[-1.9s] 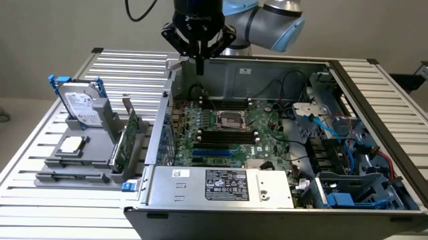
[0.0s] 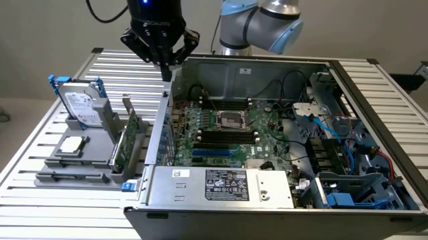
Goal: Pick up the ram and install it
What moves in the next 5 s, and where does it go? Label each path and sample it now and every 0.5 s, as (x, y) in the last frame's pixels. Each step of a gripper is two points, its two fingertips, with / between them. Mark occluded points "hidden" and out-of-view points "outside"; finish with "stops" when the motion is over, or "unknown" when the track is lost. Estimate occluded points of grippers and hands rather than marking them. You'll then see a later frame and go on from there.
gripper: (169, 78)/(168, 78) (156, 81)/(156, 81) (143, 83)/(143, 83) (130, 86)/(130, 86) (117, 89)/(117, 89) (105, 92)/(104, 92) (92, 95)/(92, 95) (80, 99)/(80, 99) (73, 106)/(73, 106) (66, 113)/(66, 113) (60, 120)/(60, 120)

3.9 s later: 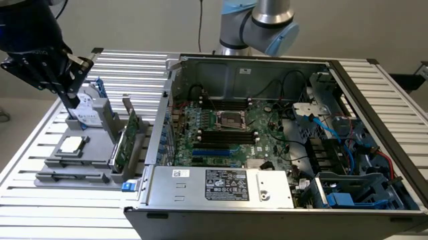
gripper: (74, 104)/(74, 104) (68, 111)/(67, 111) (61, 118)/(61, 118) (57, 125)/(56, 125) (55, 127)/(55, 127) stops

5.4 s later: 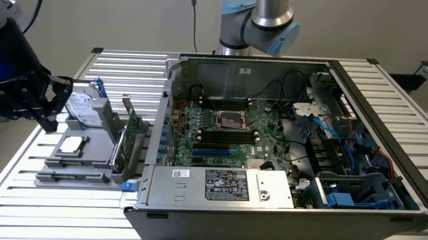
gripper: (53, 128)/(53, 128) (54, 130)/(53, 130) (54, 132)/(54, 132) (55, 133)/(54, 134) (55, 135)/(55, 136) (56, 137)/(56, 137) (57, 139)/(56, 139) (57, 141)/(57, 141) (58, 143)/(58, 143) stops

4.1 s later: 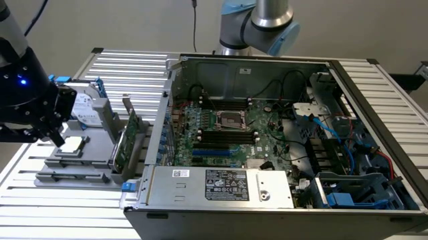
gripper: (58, 143)/(58, 144) (59, 145)/(58, 145) (59, 146)/(59, 146) (60, 147)/(60, 148) (61, 148)/(61, 149) (62, 149)/(62, 150) (63, 151)/(63, 151) (64, 149)/(62, 153) (62, 147)/(56, 159) (53, 149)/(47, 161) (55, 152)/(49, 164)

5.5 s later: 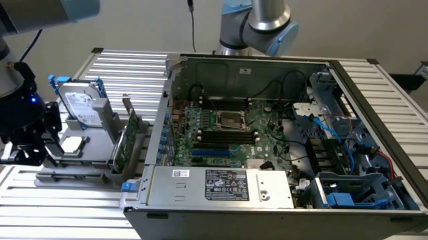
gripper: (57, 155)/(51, 167) (59, 157)/(54, 169) (61, 160)/(56, 172) (63, 162)/(58, 174) (65, 165)/(60, 177) (68, 167)/(64, 179) (71, 169)/(67, 181) (73, 170)/(69, 181) (75, 171)/(71, 182) stops

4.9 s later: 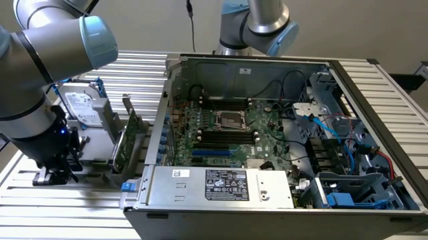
green RAM stick: (73, 177) (73, 177) (73, 177) (73, 177) (73, 177) (73, 176) (73, 175) (69, 169) (65, 164) (63, 158) (68, 151)
gripper: (76, 172)/(72, 183) (76, 172)/(71, 183) (75, 174)/(72, 181) (74, 176)/(73, 179) (74, 177)/(73, 178) (74, 177)/(73, 178) (72, 174)/(71, 176) (68, 169)/(67, 170) (63, 163)/(62, 165) (61, 157)/(61, 158) (66, 149)/(65, 151)

